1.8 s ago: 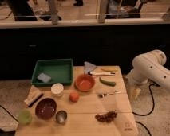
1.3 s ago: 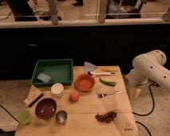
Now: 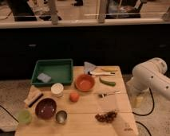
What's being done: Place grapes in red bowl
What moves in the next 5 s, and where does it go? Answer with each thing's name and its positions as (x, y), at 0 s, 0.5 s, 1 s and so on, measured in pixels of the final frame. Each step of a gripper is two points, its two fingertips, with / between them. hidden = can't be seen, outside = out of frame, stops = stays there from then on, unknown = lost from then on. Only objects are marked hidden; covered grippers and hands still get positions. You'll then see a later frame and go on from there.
robot's right gripper: (135, 107)/(129, 87) (136, 113)/(129, 92) (135, 118)/(127, 96) (134, 122)/(124, 100) (131, 125)/(120, 103) (127, 127)/(117, 105) (124, 128)/(114, 107) (122, 129)/(111, 108) (119, 130)/(109, 110) (118, 131)/(108, 111) (117, 132)/(107, 111)

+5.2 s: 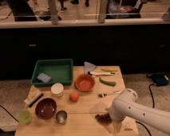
robot's right gripper: (116, 132)/(107, 111) (116, 132)/(107, 112) (116, 132)/(107, 112) (116, 133)/(108, 112) (116, 133)/(108, 112) (115, 133)/(109, 112) (115, 132)/(109, 113) (115, 131)/(110, 114) (114, 127)/(112, 118) (114, 120)/(114, 119) (115, 116)/(114, 115)

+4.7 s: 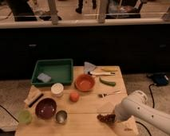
bunch of dark red grapes: (108, 118) (109, 114) (108, 108) (105, 102) (103, 97) (102, 93) (101, 90) (101, 87) (100, 82) (99, 81) (98, 80)
robot's right gripper: (115, 119)/(114, 118) (114, 114)/(114, 113) (112, 108)/(111, 107) (110, 102)/(109, 100) (108, 97)/(107, 96) (106, 93)/(106, 91) (105, 89)/(105, 88) (105, 85)/(105, 84) (105, 82)/(104, 80) (103, 80)/(103, 79) (102, 79)/(102, 78)

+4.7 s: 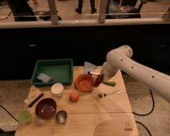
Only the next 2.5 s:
bunch of dark red grapes: (99, 80) (97, 80) (95, 80) (94, 81) (92, 81) (91, 81)
robot's right gripper: (103, 79)/(103, 78) (102, 79)/(101, 78) (99, 79)/(99, 78) (97, 80)/(97, 79) (96, 80)/(95, 79) (95, 80)/(95, 79)

